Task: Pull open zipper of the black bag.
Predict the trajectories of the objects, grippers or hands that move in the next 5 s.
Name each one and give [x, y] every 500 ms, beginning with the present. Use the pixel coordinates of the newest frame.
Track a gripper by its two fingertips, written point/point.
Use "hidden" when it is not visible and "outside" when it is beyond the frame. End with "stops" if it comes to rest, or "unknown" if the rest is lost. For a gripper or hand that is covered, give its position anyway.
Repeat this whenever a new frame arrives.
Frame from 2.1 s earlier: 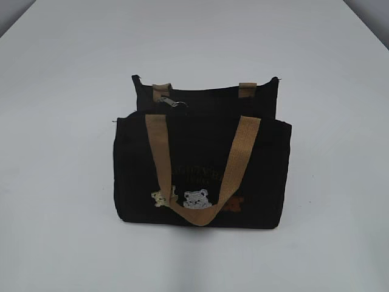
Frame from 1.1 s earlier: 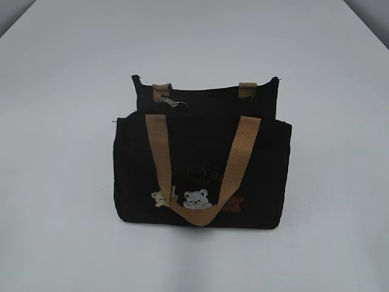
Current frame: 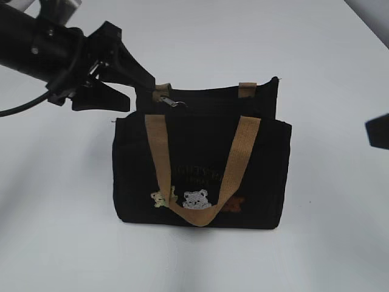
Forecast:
black bag with tan straps: [202, 158] [203, 159] [204, 159] [206, 160] [206, 160] [210, 160] [218, 160] [220, 161] [217, 165] [215, 167] [214, 167]
robot's left gripper: [134, 104]/[156, 90] [151, 93]/[155, 90] [156, 92]/[157, 91] [157, 91]/[157, 91] [156, 90]/[157, 89] [158, 89]/[159, 89] [164, 88]/[164, 88] [163, 90]/[164, 90] [161, 94]/[161, 94] [158, 95]/[159, 95] [158, 95]/[158, 95]
robot's right gripper: [372, 133]/outside [240, 99]/[263, 71] [171, 107]/[188, 81] [180, 107]/[189, 89] [185, 109]/[188, 102] [194, 103]/[194, 102] [210, 95]/[210, 95] [210, 96]/[210, 96] [201, 106]/[201, 105] [200, 118]/[202, 115] [204, 123]/[205, 121]

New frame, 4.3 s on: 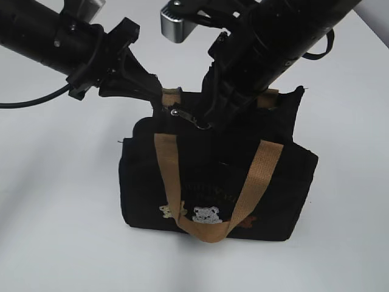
robot's left gripper: [160, 95]/[160, 94] [158, 95]/[158, 95] [157, 95]/[157, 94] [156, 95]/[157, 95] [156, 95]/[157, 95] [156, 95]/[157, 95] [156, 95]/[157, 95] [156, 95]/[157, 95] [157, 96]/[157, 95] [156, 96]/[157, 95] [140, 93]/[153, 86]
robot's right gripper: [200, 116]/[201, 113] [202, 123]/[206, 117] [202, 138]/[205, 131] [185, 132]/[190, 120] [181, 129]/[186, 117] [181, 134]/[186, 122] [184, 129]/[184, 129] [235, 110]/[235, 110] [307, 113]/[307, 113] [343, 113]/[343, 113] [337, 110]/[364, 95]

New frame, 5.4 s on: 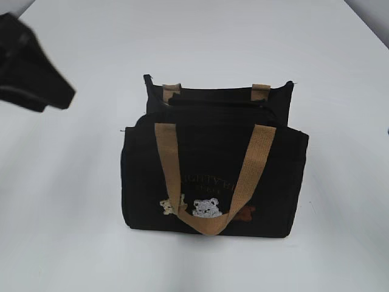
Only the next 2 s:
robot's left gripper: [52, 104]/[72, 104] outside outside stops

